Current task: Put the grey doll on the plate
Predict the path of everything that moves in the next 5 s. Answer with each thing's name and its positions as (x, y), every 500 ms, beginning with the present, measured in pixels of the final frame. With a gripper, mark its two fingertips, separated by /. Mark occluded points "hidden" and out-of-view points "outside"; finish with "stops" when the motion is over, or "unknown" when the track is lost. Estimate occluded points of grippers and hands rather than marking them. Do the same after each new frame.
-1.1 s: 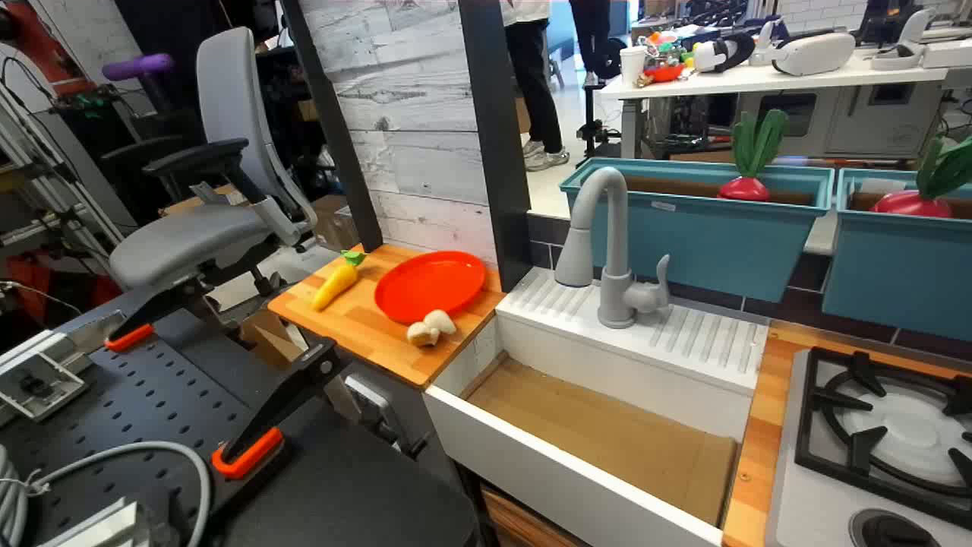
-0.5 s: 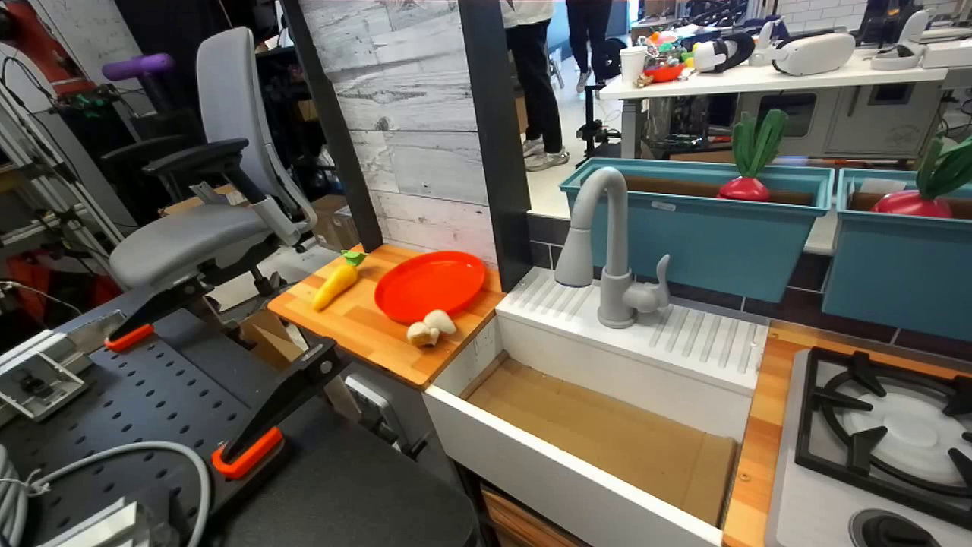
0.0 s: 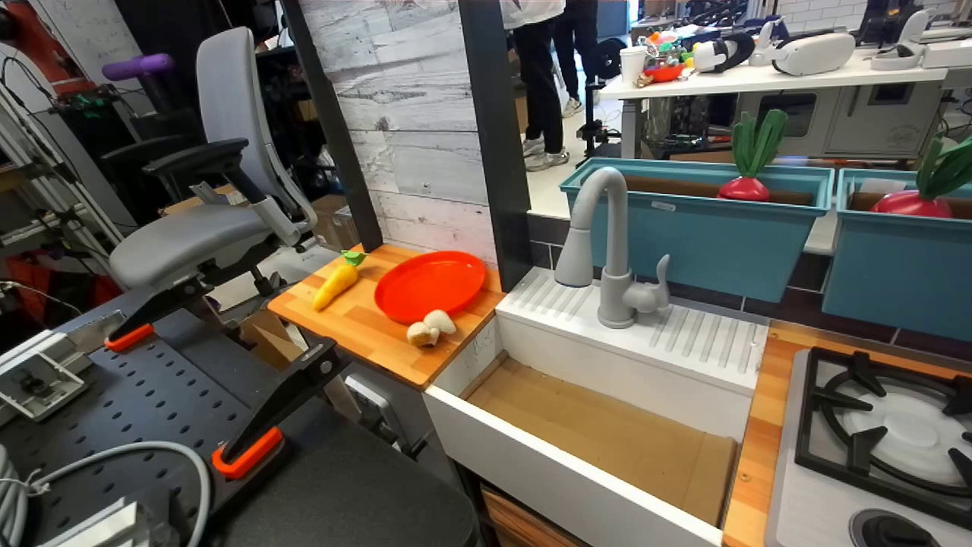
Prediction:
grey plush doll: (431, 327) (431, 327) (431, 327) (431, 327) (431, 327) (431, 327) (432, 326) (441, 324) (452, 314) (460, 289) (432, 272)
gripper: outside (282, 18)/(225, 26) (366, 205)/(308, 192) (420, 283)/(365, 265) (441, 317)/(389, 297) (444, 348)/(393, 329) (436, 351)/(411, 343) (430, 344)/(427, 344) (438, 339)/(435, 338) (446, 314)/(443, 313) (420, 291)/(417, 290)

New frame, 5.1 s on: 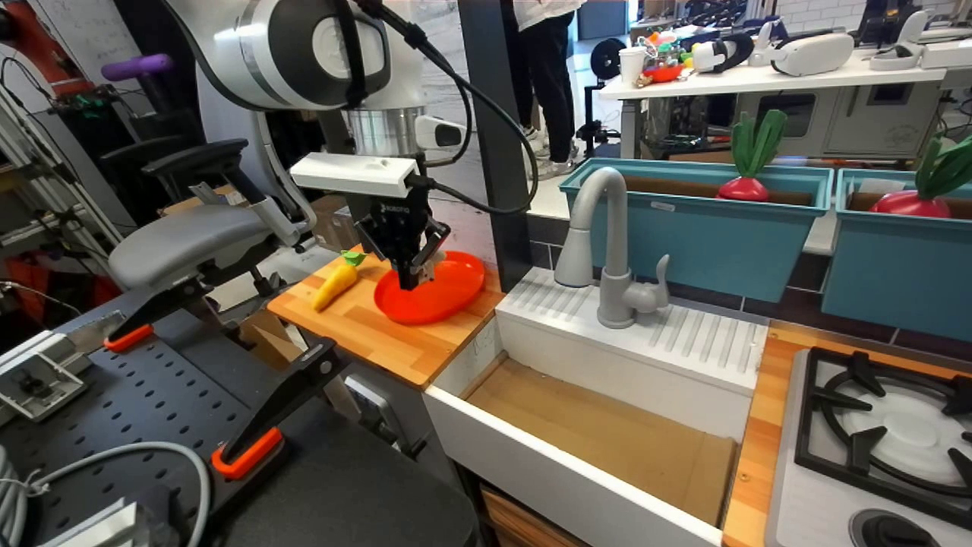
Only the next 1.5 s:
gripper: (412, 289)/(409, 288) (402, 288)/(399, 288) (414, 298)/(405, 296) (432, 296)/(395, 290)

